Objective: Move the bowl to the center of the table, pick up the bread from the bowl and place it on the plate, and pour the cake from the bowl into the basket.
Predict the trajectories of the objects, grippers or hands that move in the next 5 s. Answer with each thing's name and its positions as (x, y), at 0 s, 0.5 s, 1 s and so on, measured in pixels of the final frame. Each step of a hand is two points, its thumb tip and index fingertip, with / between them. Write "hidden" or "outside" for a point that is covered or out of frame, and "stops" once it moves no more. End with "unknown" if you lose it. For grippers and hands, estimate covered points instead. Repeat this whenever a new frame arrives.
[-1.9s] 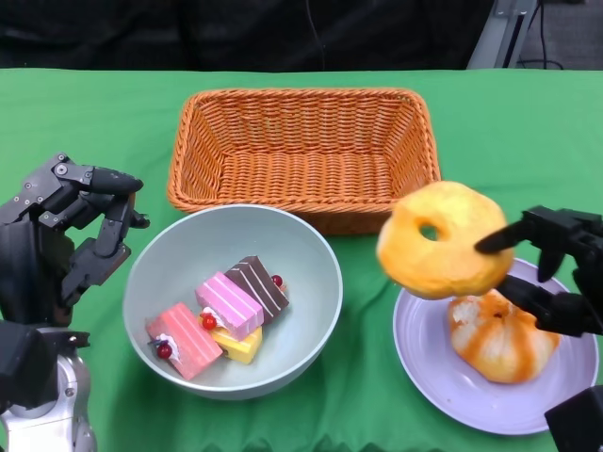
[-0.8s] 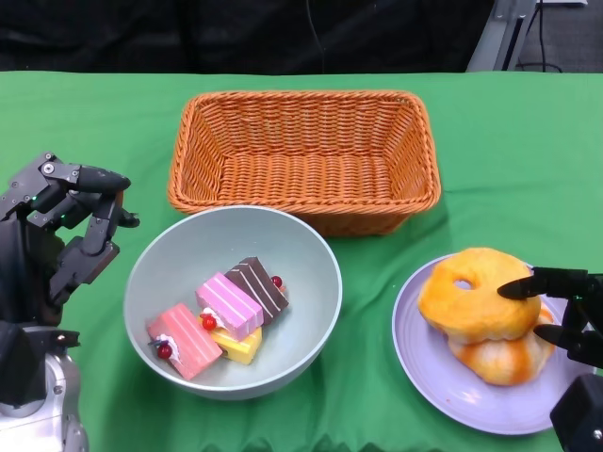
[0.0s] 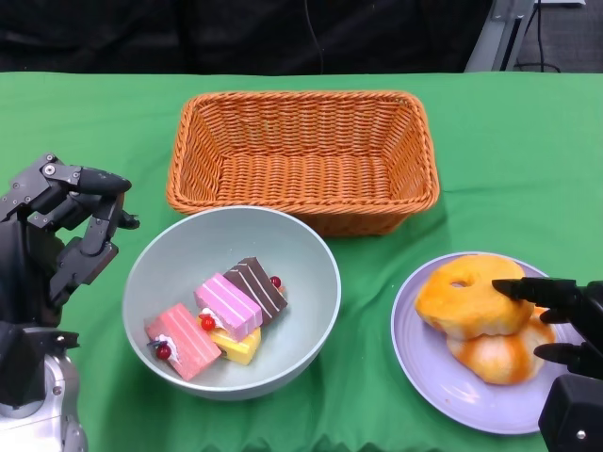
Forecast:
left robot hand: (116, 194)/(131, 185) (118, 197)/(133, 188) (118, 198)/(133, 189) (118, 199)/(133, 190) (118, 200)/(133, 191) (123, 204)/(139, 196) (161, 260)/(173, 218) (155, 335)/(186, 286) (149, 410)/(198, 353) (158, 427)/(210, 370) (171, 424)/(219, 376)
right robot hand: (534, 351)/(492, 283) (522, 360)/(482, 276) (501, 335)/(470, 257) (481, 311)/(459, 238) (460, 286)/(447, 219) (422, 279)/(416, 249) (431, 268)/(430, 263) (429, 271)/(430, 265) (427, 273)/(430, 267) (419, 281)/(420, 273) (418, 288)/(419, 280)

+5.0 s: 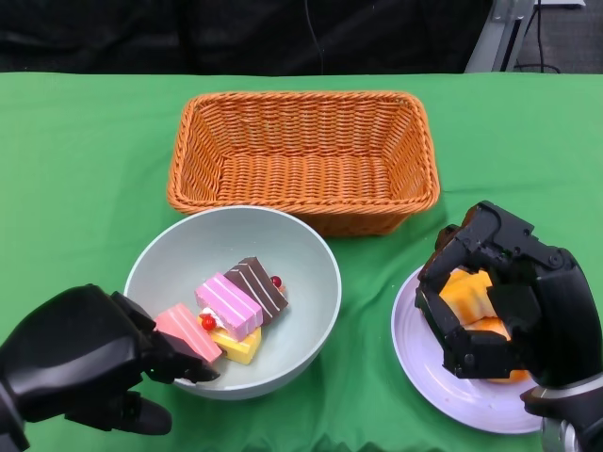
pale blue bowl: (233, 302) (233, 302) (233, 304) (234, 306) (233, 307) (233, 308) (236, 305) (255, 312) (246, 293) (258, 215) (293, 121)
salmon pink cake slice: (183, 342) (183, 342) (185, 337) (187, 331) (190, 324) (192, 317) (197, 315) (216, 325) (211, 308) (230, 242) (257, 160)
magenta striped cake slice: (229, 306) (229, 306) (232, 305) (234, 303) (238, 299) (242, 294) (245, 292) (266, 302) (265, 282) (280, 207) (301, 121)
chocolate cake slice: (256, 290) (256, 290) (262, 292) (268, 293) (273, 291) (278, 288) (281, 286) (302, 299) (306, 277) (315, 187) (331, 96)
yellow cake slice: (232, 338) (232, 338) (233, 338) (234, 337) (238, 330) (241, 323) (245, 321) (265, 336) (267, 318) (278, 240) (302, 152)
left robot hand: (171, 424)/(219, 376) (186, 424)/(230, 382) (191, 429)/(234, 386) (195, 431)/(236, 389) (195, 423)/(233, 390) (195, 414)/(230, 392) (201, 409)/(226, 387) (214, 407)/(235, 369) (198, 396)/(210, 359) (224, 328)/(217, 279) (263, 223)/(246, 154)
right robot hand: (418, 288)/(419, 280) (416, 289)/(416, 282) (413, 292)/(415, 284) (412, 295)/(415, 286) (413, 295)/(416, 287) (414, 295)/(416, 287) (416, 295)/(417, 287) (416, 296)/(416, 292) (413, 301)/(411, 299) (410, 306)/(407, 304) (396, 324)/(393, 321)

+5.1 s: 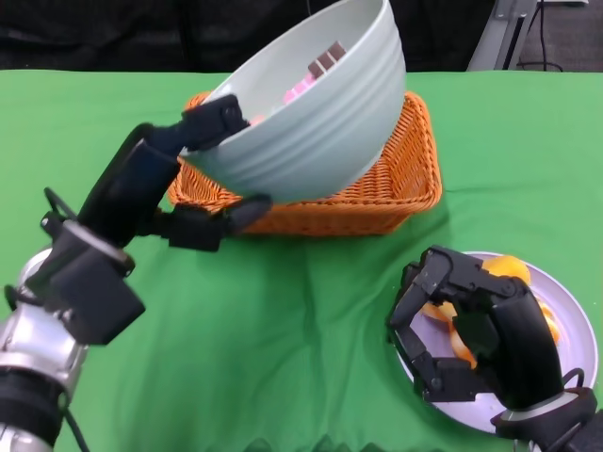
pale blue bowl: (300, 102) (338, 76) (377, 50) (387, 38) (383, 11) (356, 10) (338, 6) (320, 2) (318, 0) (325, 0) (352, 0)
salmon pink cake slice: (263, 144) (295, 121) (326, 99) (338, 89) (343, 68) (340, 76) (343, 110) (346, 144) (347, 157) stops
magenta striped cake slice: (305, 104) (331, 80) (358, 57) (366, 47) (359, 27) (325, 44) (289, 99) (254, 153) (240, 175) stops
chocolate cake slice: (334, 77) (359, 55) (383, 33) (389, 23) (376, 7) (341, 25) (309, 82) (276, 139) (263, 162) stops
yellow cake slice: (307, 135) (339, 109) (371, 84) (381, 72) (381, 47) (364, 52) (350, 91) (335, 130) (329, 146) stops
left robot hand: (270, 202)/(252, 129) (314, 153)/(286, 76) (357, 104)/(321, 23) (371, 76)/(333, 9) (364, 19)/(317, 0) (322, 0)/(281, 0) (293, 0)/(272, 0) (264, 0)/(263, 0) (266, 0)/(259, 0) (289, 0)/(259, 0) (342, 20)/(293, 0)
right robot hand: (393, 328)/(390, 325) (383, 343)/(380, 341) (373, 359)/(370, 357) (368, 365)/(364, 363) (366, 365)/(363, 363) (364, 369)/(362, 367) stops

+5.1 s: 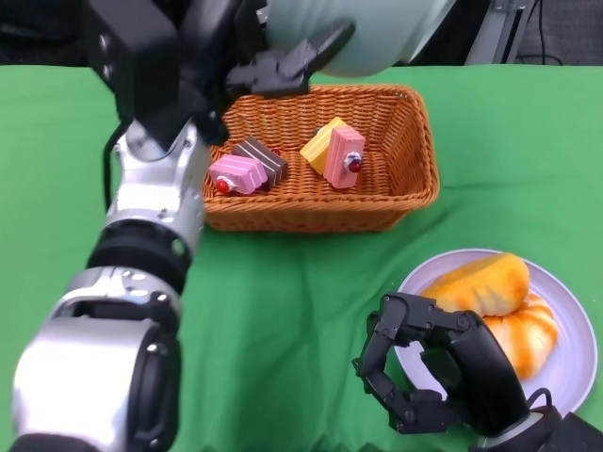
pale blue bowl: (358, 0) (289, 7) (261, 30) (250, 85) (228, 176) (222, 251) (227, 293) (237, 299) (250, 302) (248, 310) (257, 307)
left robot hand: (354, 25)/(301, 0) (288, 96)/(270, 37) (253, 151)/(267, 116) (232, 212)/(248, 195) (207, 299)/(222, 292) (194, 360)/(208, 356) (201, 393)/(214, 388) (221, 399)/(237, 389) (221, 416)/(256, 376) (191, 450)/(265, 353) (195, 408)/(256, 311)
right robot hand: (360, 369)/(358, 366) (363, 366)/(361, 363) (363, 361)/(361, 358) (368, 347)/(365, 344) (376, 338)/(373, 334) (376, 337)/(374, 333) (377, 340)/(374, 336) (379, 344)/(376, 340) (380, 346)/(377, 343) stops

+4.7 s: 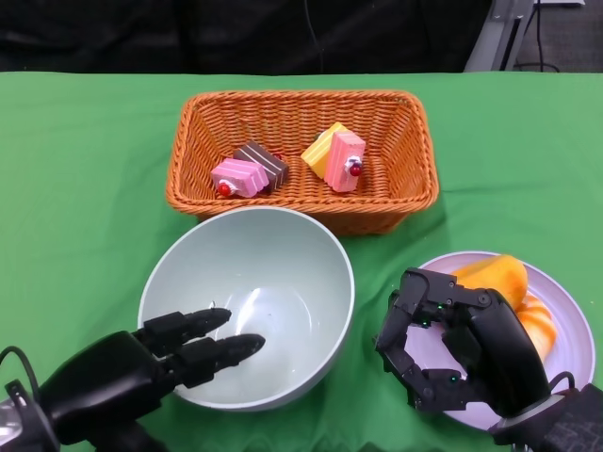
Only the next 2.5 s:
pale blue bowl: (246, 309) (264, 305) stops
left robot hand: (175, 450)/(265, 341) (208, 379)/(250, 291) (243, 360)/(266, 379) (264, 413)/(273, 440) (269, 437)/(279, 450) (269, 417)/(284, 442)
right robot hand: (381, 348)/(378, 345) (379, 350)/(376, 347) (368, 379)/(365, 376) (364, 428)/(362, 433) (367, 445)/(365, 450) (366, 428)/(362, 431)

